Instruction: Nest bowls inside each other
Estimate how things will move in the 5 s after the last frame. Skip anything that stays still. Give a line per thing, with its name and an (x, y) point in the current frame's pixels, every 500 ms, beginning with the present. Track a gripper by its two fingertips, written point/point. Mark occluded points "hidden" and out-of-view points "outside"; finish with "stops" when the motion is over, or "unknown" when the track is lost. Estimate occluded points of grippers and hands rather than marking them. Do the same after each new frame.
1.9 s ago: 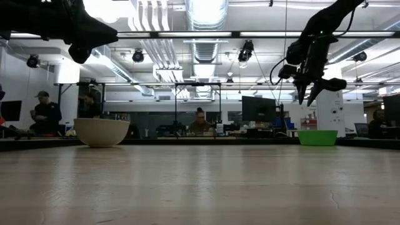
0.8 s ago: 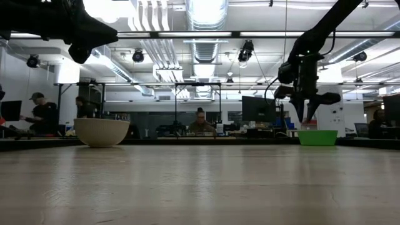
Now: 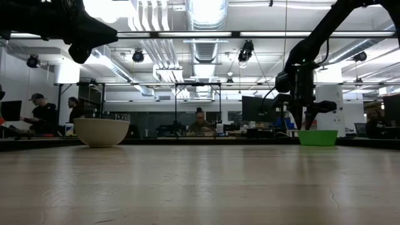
green plastic bowl: (317, 137) (319, 137) (320, 137) (320, 137) (323, 137) (320, 136) (297, 123) (271, 109) (251, 95) (224, 82) (196, 92)
robot's right gripper: (298, 131)/(304, 132) (301, 133)/(307, 133) (302, 134)/(309, 134) (305, 138)/(311, 138) (306, 140)/(309, 140) (303, 137)/(303, 137) (282, 119)/(282, 119) (258, 102)/(258, 102) (239, 86)/(240, 86) (216, 73)/(216, 73) (187, 80)/(187, 80)

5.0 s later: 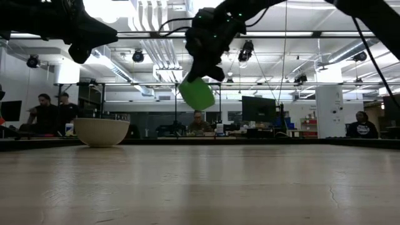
green plastic bowl: (196, 92) (176, 91) (173, 95) (190, 88) (189, 64) (192, 56) (202, 59) (196, 49) (204, 59) (208, 56) (209, 54)
robot's right gripper: (187, 80)/(187, 80) (170, 77)/(170, 77) (167, 82)/(167, 82) (183, 74)/(183, 74) (191, 50)/(191, 50) (197, 49)/(197, 49) (202, 44)/(202, 44) (205, 42)/(205, 42) (220, 59)/(220, 59) (223, 60)/(223, 60) (228, 59)/(228, 59)

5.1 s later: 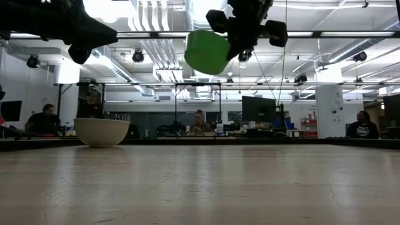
green plastic bowl: (208, 53) (205, 48) (203, 46) (202, 41) (205, 40) (206, 40) (205, 44) (203, 51) (201, 54) (197, 48) (197, 48)
robot's left gripper: (119, 44)/(118, 38) (119, 44)/(118, 38) (119, 44)/(118, 38) (119, 44)/(118, 38) (119, 44)/(118, 38) (119, 44)/(118, 38) (120, 46)/(119, 41) (120, 53)/(120, 46) (131, 21)/(130, 12) (131, 27)/(135, 19) (137, 26)/(142, 19)
robot's right gripper: (226, 58)/(226, 58) (224, 55)/(223, 55) (220, 52)/(220, 52) (221, 47)/(221, 46) (227, 47)/(226, 47) (228, 48)/(228, 48) (227, 49)/(227, 49) (224, 63)/(224, 63) (223, 59)/(223, 59) (219, 57)/(219, 57) (219, 57)/(219, 57)

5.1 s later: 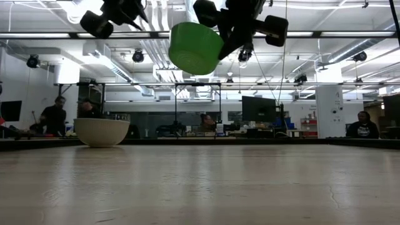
green plastic bowl: (197, 48) (196, 48) (195, 48) (191, 48) (190, 49) (189, 49) (187, 49) (184, 48) (185, 45) (185, 38) (185, 35)
robot's left gripper: (141, 26)/(146, 19) (164, 25)/(169, 18) (165, 33)/(172, 26) (164, 43)/(170, 37) (164, 44)/(169, 38) (165, 44)/(166, 43) stops
robot's right gripper: (219, 57)/(219, 57) (219, 57)/(219, 57) (219, 60)/(219, 60) (213, 58)/(213, 58) (212, 57)/(212, 57) (212, 57)/(212, 57) (210, 56)/(210, 56) (208, 52)/(203, 49) (211, 50)/(201, 45) (216, 29)/(208, 24) (218, 22)/(211, 17)

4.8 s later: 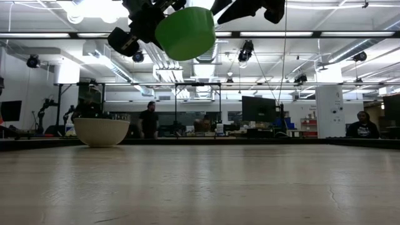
green plastic bowl: (186, 34) (184, 38) (164, 34) (144, 34) (131, 49) (120, 64) (111, 82) (108, 95) (107, 108) (104, 111) (104, 112)
robot's left gripper: (164, 45)/(164, 45) (163, 48)/(164, 48) (144, 41)/(144, 41) (124, 38)/(124, 38) (109, 49)/(109, 48) (97, 67)/(97, 66) (89, 81)/(89, 81) (86, 87)/(86, 87) (83, 105)/(84, 105) (83, 105)/(83, 105) (78, 110)/(79, 110)
robot's right gripper: (218, 21)/(210, 16) (221, 32)/(216, 27) (220, 28)/(215, 25) (214, 10)/(211, 10) outside outside outside outside outside stops

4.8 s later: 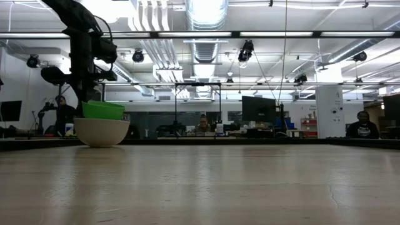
green plastic bowl: (103, 111) (104, 113) (105, 115) (101, 120) (96, 125) hidden (102, 127) hidden hidden hidden hidden
beige ribbed bowl: (101, 133) (101, 133) (101, 133) (99, 132) (98, 132) (101, 133) (104, 133) (105, 133) (108, 133) (111, 133) (113, 133)
robot's left gripper: (81, 106)/(82, 106) (80, 112)/(81, 112) (84, 112)/(85, 112) (83, 112)/(84, 112) (69, 125)/(71, 125) (85, 121)/(87, 121) (89, 118)/(91, 118) (87, 119)/(90, 118) (86, 126)/(88, 126) (91, 123)/(93, 123) (94, 120)/(96, 119)

